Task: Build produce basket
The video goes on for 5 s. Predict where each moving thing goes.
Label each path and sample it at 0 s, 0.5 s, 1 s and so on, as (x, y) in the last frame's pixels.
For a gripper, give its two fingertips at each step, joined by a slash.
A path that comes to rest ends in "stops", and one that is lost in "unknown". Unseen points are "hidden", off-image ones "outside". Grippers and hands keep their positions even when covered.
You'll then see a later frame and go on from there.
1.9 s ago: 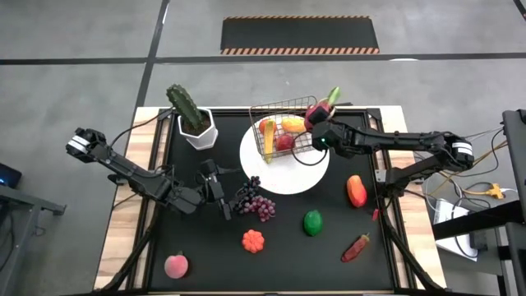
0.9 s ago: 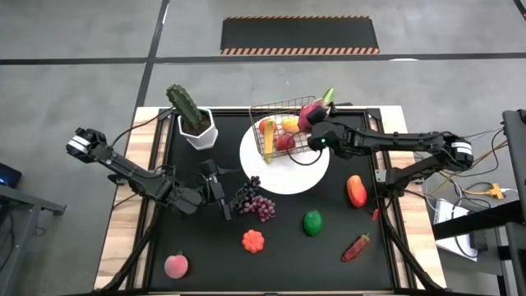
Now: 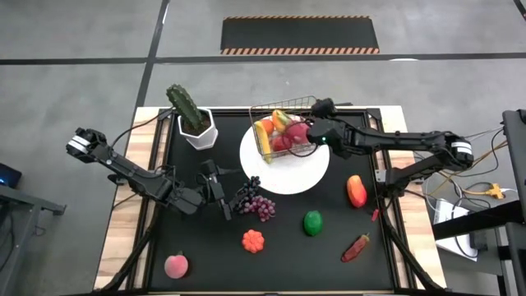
black grape bunch: (247, 193) (247, 193) (247, 193) (247, 193) (247, 190) (248, 188) (248, 190) (257, 206) (272, 170) (272, 132) (269, 130)
left gripper: (242, 170)/(247, 193) (242, 171)/(247, 194) (241, 178)/(248, 200) (240, 186)/(248, 206) (242, 187)/(251, 206) (242, 189)/(249, 201) (244, 191)/(249, 200) (256, 193)/(257, 199) (268, 158)/(270, 164) (271, 126)/(274, 132) (267, 120)/(272, 132)
right gripper: (302, 119)/(316, 126) (310, 136)/(316, 149) (303, 154)/(307, 169) (296, 171)/(297, 190) (292, 181)/(292, 202) (292, 181)/(292, 202) (293, 181)/(293, 202) (307, 183)/(305, 198) (317, 183)/(316, 200) stops

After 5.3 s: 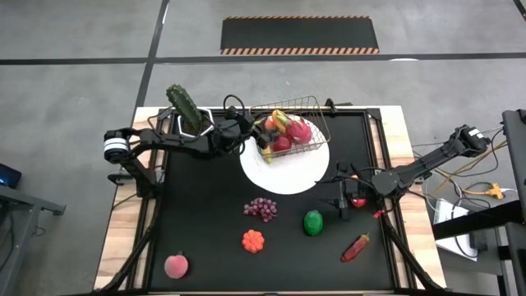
green lime: (313, 223) (313, 223) (313, 223) (313, 223) (312, 223) (309, 222) (308, 220) (305, 181) (301, 141) (313, 127) (315, 133)
left gripper: (265, 118)/(273, 138) (267, 124)/(275, 142) (270, 174)/(269, 194) (269, 192)/(265, 210) (269, 193)/(265, 211) (269, 193)/(265, 211) (269, 193)/(265, 211) (263, 190)/(260, 209) (258, 187)/(255, 206) stops
right gripper: (317, 183)/(316, 200) (316, 189)/(318, 205) (311, 197)/(314, 214) (304, 205)/(313, 226) (300, 214)/(314, 232) (301, 215)/(314, 230) (301, 213)/(314, 229) (300, 173)/(307, 189) (300, 132)/(300, 150) (312, 119)/(310, 137) (313, 123)/(312, 142)

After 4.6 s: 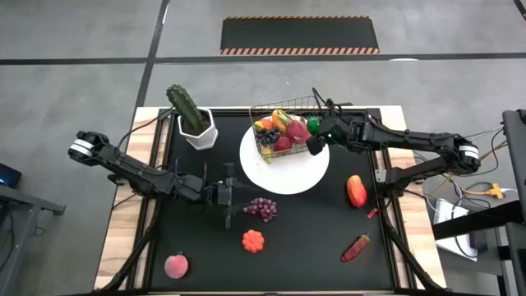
purple grape bunch: (261, 209) (261, 209) (261, 209) (261, 209) (260, 209) (259, 209) (258, 209) (257, 209) (255, 210) (264, 198) (286, 158)
right gripper: (315, 118)/(312, 136) (313, 125)/(311, 144) (310, 132)/(307, 155) (295, 172)/(293, 192) (277, 188)/(276, 210) (264, 198)/(265, 220) (262, 201)/(264, 217) (262, 205)/(263, 212) (262, 203)/(263, 209) (271, 188)/(271, 193) (290, 155)/(288, 160)

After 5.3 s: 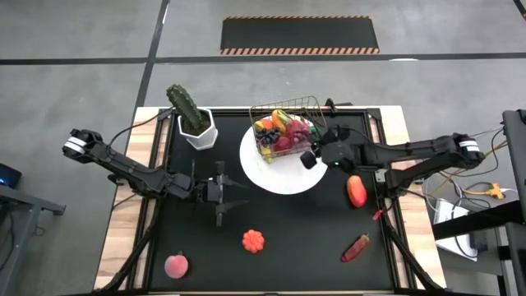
segmented orange tangerine: (253, 241) (253, 241) (253, 241) (253, 241) (253, 241) (253, 241) (253, 241) (253, 241) (252, 241) (251, 242) (261, 194)
left gripper: (249, 187)/(249, 201) (249, 187)/(249, 201) (249, 187)/(249, 201) (249, 187)/(249, 202) (246, 206)/(244, 222) (239, 229)/(234, 247) (237, 235)/(231, 253) (238, 234)/(235, 252) (240, 234)/(237, 252) (240, 234)/(237, 252) (236, 226)/(233, 246)
right gripper: (301, 135)/(298, 141) (299, 134)/(295, 145) (296, 149)/(292, 166) (283, 185)/(284, 201) (264, 211)/(270, 230) (252, 226)/(260, 247) (249, 230)/(257, 251) (248, 230)/(256, 251) (247, 232)/(254, 250) (247, 234)/(253, 251) (260, 185)/(260, 203)

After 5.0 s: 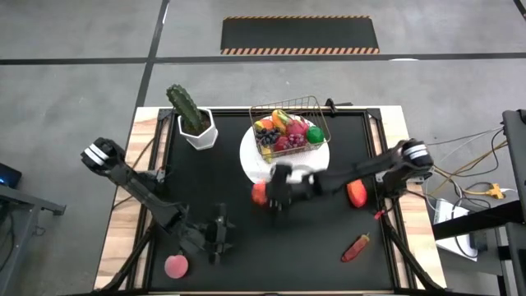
segmented orange tangerine: (261, 194) (293, 113) (298, 113) (304, 112) stops
pink peach: (176, 266) (176, 266) (176, 266) (176, 266) (176, 266) (176, 266) (176, 265) (178, 264) (180, 263) (236, 238) (262, 226)
left gripper: (236, 226)/(233, 246) (236, 216)/(233, 234) (236, 216)/(233, 233) (237, 216)/(234, 233) (236, 220)/(233, 237) (205, 245)/(195, 263) (187, 255)/(173, 274) (186, 254)/(172, 274) (187, 254)/(174, 272) (235, 228)/(232, 247) (259, 215)/(259, 237)
right gripper: (260, 185)/(260, 203) (293, 106)/(289, 123) (299, 105)/(294, 123) (305, 104)/(298, 123) (295, 144)/(291, 164) (284, 170)/(282, 191) (283, 171)/(280, 192) (283, 171)/(280, 192) (283, 171)/(280, 192) (281, 185)/(283, 207) (275, 202)/(282, 226)

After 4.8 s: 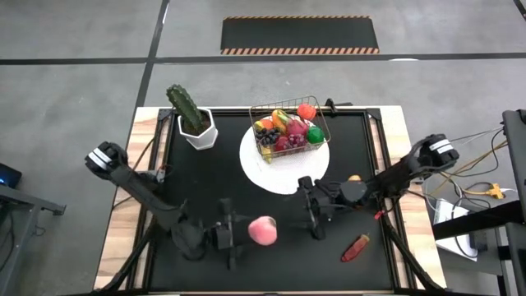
pink peach: (262, 230) (261, 220) (261, 220) (260, 218) (265, 187) (284, 132) (282, 126) stops
left gripper: (259, 220)/(260, 239) (258, 208)/(259, 233) (258, 208)/(259, 233) (257, 206)/(258, 230) (247, 190)/(254, 215) (244, 188)/(250, 211) (244, 188)/(250, 211) (246, 186)/(252, 209) (248, 184)/(255, 207) stops
right gripper: (280, 201)/(288, 224) (268, 204)/(275, 229) (265, 207)/(270, 231) (263, 206)/(268, 229) (268, 177)/(265, 197) (286, 123)/(281, 142) (285, 117)/(279, 136) (294, 127)/(289, 146) (307, 140)/(301, 159) (317, 156)/(313, 175) (321, 174)/(319, 192)

